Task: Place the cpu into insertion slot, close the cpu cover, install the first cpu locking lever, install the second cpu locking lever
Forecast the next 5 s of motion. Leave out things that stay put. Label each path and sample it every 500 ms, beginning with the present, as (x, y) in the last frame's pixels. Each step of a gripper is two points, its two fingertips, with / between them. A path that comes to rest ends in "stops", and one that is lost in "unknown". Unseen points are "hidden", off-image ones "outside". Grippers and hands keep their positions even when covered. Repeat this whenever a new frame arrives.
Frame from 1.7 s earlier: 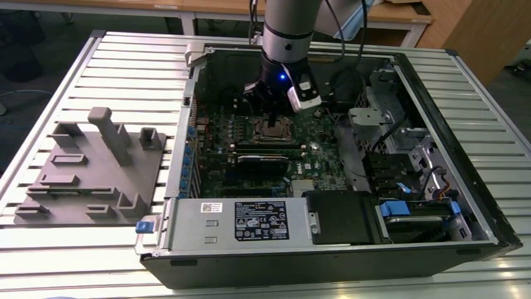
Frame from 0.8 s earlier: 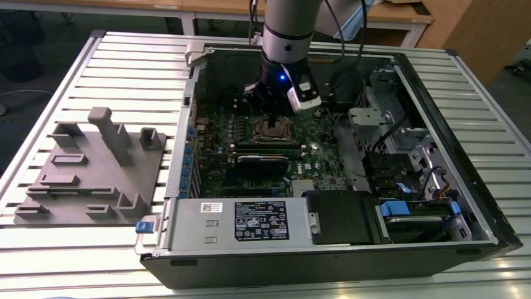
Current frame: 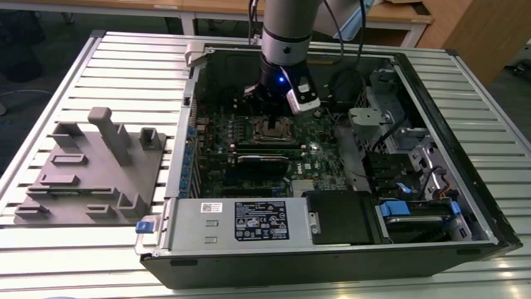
gripper: (271, 127)/(271, 127) (270, 128)/(270, 128) (268, 128)/(267, 128) (265, 128)/(265, 128) (262, 129)/(262, 129) (259, 129)/(258, 129) stops

